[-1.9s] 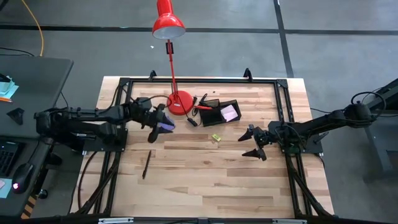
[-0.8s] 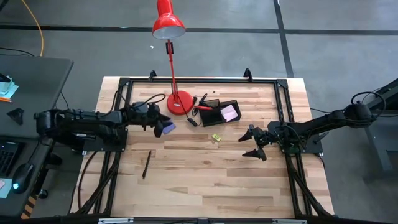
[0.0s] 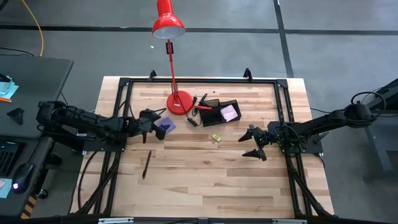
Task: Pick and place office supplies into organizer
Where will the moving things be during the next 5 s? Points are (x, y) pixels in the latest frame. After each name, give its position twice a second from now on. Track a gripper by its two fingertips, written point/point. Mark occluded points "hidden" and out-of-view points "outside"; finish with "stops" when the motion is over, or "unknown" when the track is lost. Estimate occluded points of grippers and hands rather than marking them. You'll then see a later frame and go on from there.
robot's left gripper: (161, 117)/(170, 125) (160, 119)/(169, 127) (162, 121)/(172, 129) (165, 122)/(173, 133) (165, 123)/(172, 135) (166, 125)/(171, 133) (168, 128)/(170, 132) (171, 130)/(171, 130) (165, 122)/(170, 132) stops

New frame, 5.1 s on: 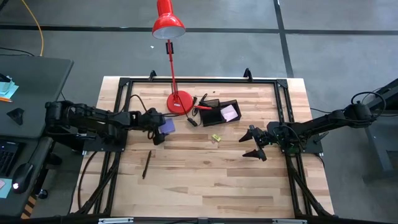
purple sticky note pad: (166, 126) (167, 126) (168, 125) (171, 127) (175, 133) (185, 132) (194, 130) (202, 125) (213, 121) (214, 127) (213, 127)
robot's left gripper: (164, 121)/(168, 134) (164, 120)/(168, 133) (165, 121)/(169, 133) (167, 125)/(169, 131) (176, 130)/(178, 136) (188, 131)/(189, 139) (195, 126)/(196, 134) (205, 122)/(206, 130) (213, 118)/(214, 126) (215, 123)/(215, 131) (215, 126)/(215, 134)
robot's right gripper: (242, 155)/(238, 142) (242, 155)/(238, 142) (242, 155)/(238, 142) (242, 155)/(238, 142) (242, 155)/(238, 142) (242, 155)/(238, 142) (242, 155)/(238, 142) (242, 155)/(238, 142) (243, 157)/(240, 144) (239, 148)/(239, 134) (235, 133)/(239, 127)

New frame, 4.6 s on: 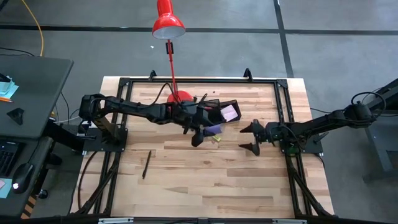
purple sticky note pad: (213, 128) (213, 126) (212, 125) (211, 125) (210, 124) (210, 124) (209, 124) (209, 124) (210, 123) (211, 123) (223, 117)
robot's left gripper: (215, 125)/(215, 133) (214, 124)/(215, 132) (213, 121)/(213, 129) (212, 121)/(212, 129) (211, 121)/(211, 129) (210, 121)/(211, 129) (209, 121)/(209, 129) (209, 120)/(210, 128) (209, 120)/(210, 128) (208, 119)/(209, 128) (202, 118)/(203, 127)
robot's right gripper: (238, 145)/(239, 132) (235, 131)/(239, 126) (235, 129)/(240, 126) (236, 131)/(241, 128) (235, 132)/(236, 127) (223, 131)/(226, 124) (213, 131)/(217, 124) (210, 129)/(214, 123) (210, 129)/(211, 124) (212, 128)/(212, 128) (224, 123)/(224, 123)

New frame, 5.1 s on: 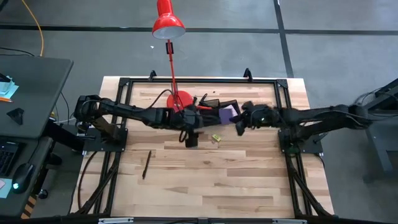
purple sticky note pad: (226, 116) (233, 109) (232, 110) (229, 110) stops
robot's left gripper: (204, 123)/(204, 131) (208, 142)/(205, 150) (202, 143)/(198, 151) (200, 146)/(196, 153) (199, 148)/(195, 155) (199, 148)/(194, 155) (197, 141)/(195, 148) (191, 143)/(193, 150) (176, 145)/(180, 151) (169, 144)/(174, 150) (167, 143)/(172, 149)
robot's right gripper: (229, 119)/(229, 119) (238, 111)/(238, 111) (236, 111)/(236, 111) (228, 110)/(228, 110) (228, 112)/(229, 111) (223, 107)/(230, 102) (219, 117)/(224, 109) (205, 132)/(209, 122) (214, 137)/(217, 127) (219, 147)/(220, 137) (235, 139)/(236, 130)

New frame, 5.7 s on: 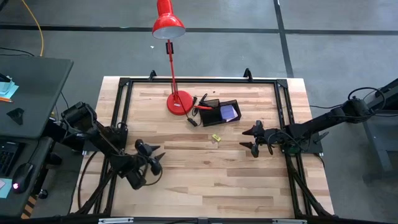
robot's left gripper: (160, 147)/(165, 153) (156, 148)/(160, 152) (153, 149)/(158, 151) (145, 148)/(152, 149) (150, 151)/(157, 152) (146, 158)/(154, 158) (142, 166)/(150, 166) (142, 163)/(150, 164) (142, 164)/(150, 164) (145, 163)/(147, 163) (150, 162)/(151, 162)

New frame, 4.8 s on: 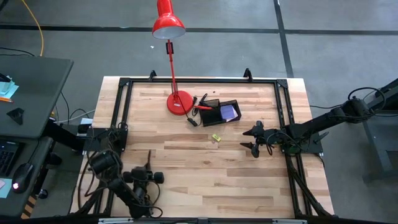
black pen: (148, 164) (155, 163) (163, 163) (170, 158) (176, 155) (182, 153) (195, 159) (200, 154) stops
robot's left gripper: (147, 163)/(148, 163) (155, 162)/(156, 162) (164, 162)/(164, 163) (169, 158)/(170, 159) (176, 155)/(177, 155) (181, 153)/(182, 153) (195, 158)/(196, 159) (205, 155)/(205, 155) (200, 148)/(200, 149) (199, 154)/(200, 154) (205, 174)/(205, 175)
robot's right gripper: (240, 143)/(242, 134) (240, 143)/(242, 134) (240, 143)/(242, 134) (240, 143)/(242, 134) (240, 143)/(242, 134) (240, 143)/(242, 134) (237, 138)/(239, 130) stops

